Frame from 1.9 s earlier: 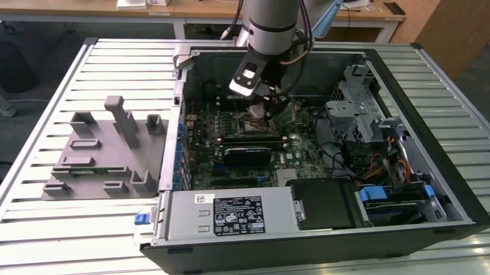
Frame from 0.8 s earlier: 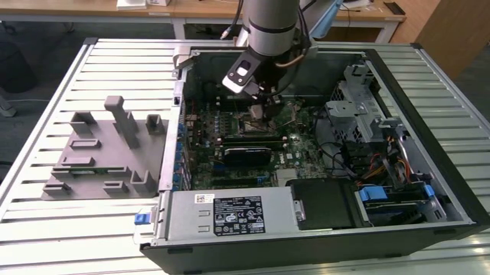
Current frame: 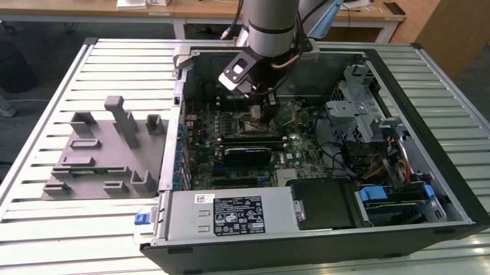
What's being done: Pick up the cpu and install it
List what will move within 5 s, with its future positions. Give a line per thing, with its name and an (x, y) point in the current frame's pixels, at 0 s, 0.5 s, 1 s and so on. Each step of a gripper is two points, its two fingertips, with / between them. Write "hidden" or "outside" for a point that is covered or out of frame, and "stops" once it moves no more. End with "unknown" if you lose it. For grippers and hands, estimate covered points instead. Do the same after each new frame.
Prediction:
gripper: (264, 124)/(260, 110) (263, 125)/(261, 110) (263, 126)/(261, 111) (263, 126)/(260, 112) (262, 128)/(259, 113) (261, 129)/(258, 114) (260, 129)/(257, 115) (259, 130)/(257, 116) (258, 131)/(256, 117) stops

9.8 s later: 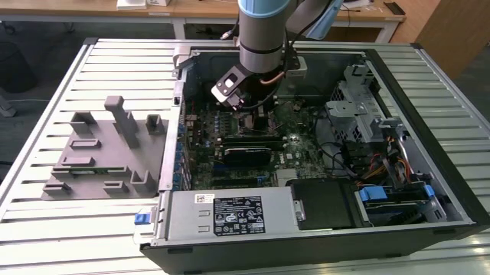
gripper: (256, 133)/(254, 117) (256, 133)/(254, 119) (256, 132)/(254, 119) (256, 133)/(254, 118) (256, 133)/(254, 117) (256, 132)/(254, 116) (257, 130)/(255, 114) (257, 130)/(255, 114) (256, 127)/(255, 117) (256, 124)/(255, 120) (256, 122)/(256, 122)

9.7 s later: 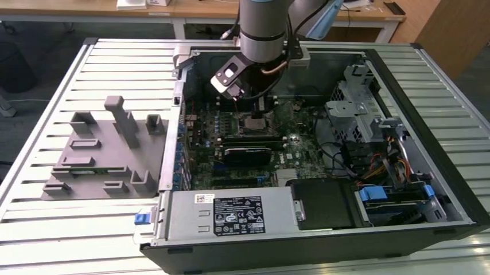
gripper: (256, 120)/(256, 120) (257, 116)/(257, 116) (257, 112)/(257, 112) (257, 111)/(257, 110) (257, 111)/(257, 111) (257, 111)/(257, 111) (258, 110)/(258, 110) (258, 108)/(258, 108) (258, 107)/(258, 107) (261, 107)/(261, 107) (269, 107)/(269, 107)

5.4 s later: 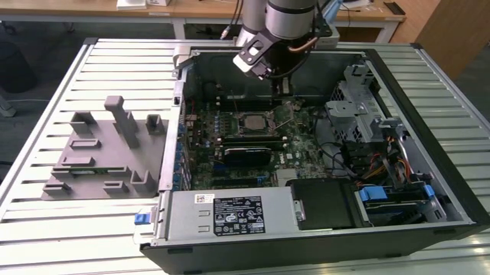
gripper: (276, 107)/(276, 107) (285, 107)/(285, 107) (294, 107)/(294, 107) (299, 107)/(299, 107) (300, 110)/(300, 109) (299, 112)/(299, 111) (298, 113)/(298, 113) (298, 114)/(298, 113) (297, 114)/(297, 114) (294, 114)/(294, 114) (290, 114)/(290, 113)

